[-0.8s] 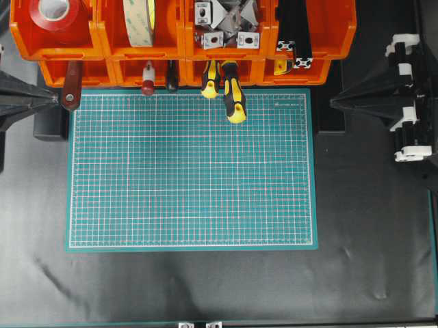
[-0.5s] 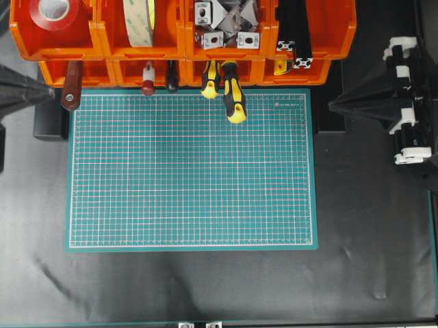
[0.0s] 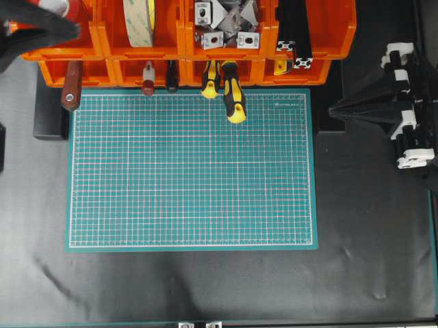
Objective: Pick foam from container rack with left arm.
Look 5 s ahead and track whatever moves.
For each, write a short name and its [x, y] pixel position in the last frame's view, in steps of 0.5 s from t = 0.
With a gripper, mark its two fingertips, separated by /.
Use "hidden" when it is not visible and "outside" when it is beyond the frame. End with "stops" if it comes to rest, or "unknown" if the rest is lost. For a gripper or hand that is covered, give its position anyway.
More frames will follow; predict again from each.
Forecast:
black foam tape roll: [140, 11] [140, 11] [140, 11] [140, 11] [140, 11] [142, 7] [164, 30] [189, 148] [183, 167] [175, 166] [179, 187]
robot's left gripper: [82, 27]/[82, 29] [104, 8]/[106, 9] outside/[129, 3] [125, 1]/[156, 1] [143, 5]/[178, 6] outside [184, 29]/[190, 43] [186, 181]/[181, 203] [181, 200]/[177, 217] [176, 199]/[172, 216] [171, 187]/[165, 215]
robot's right gripper: [339, 100]/[338, 91] [339, 101]/[337, 92] [339, 103]/[338, 95] [340, 106]/[338, 98] [340, 111]/[338, 102] stops

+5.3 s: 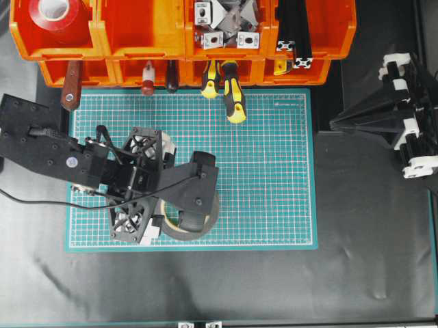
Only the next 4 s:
robot's left gripper: [174, 174]/[163, 223] [168, 174]/[156, 227] [130, 165]/[114, 218] [63, 141]/[41, 200] [41, 134]/[18, 193] [43, 130]/[21, 189] [49, 127]/[29, 185] stops

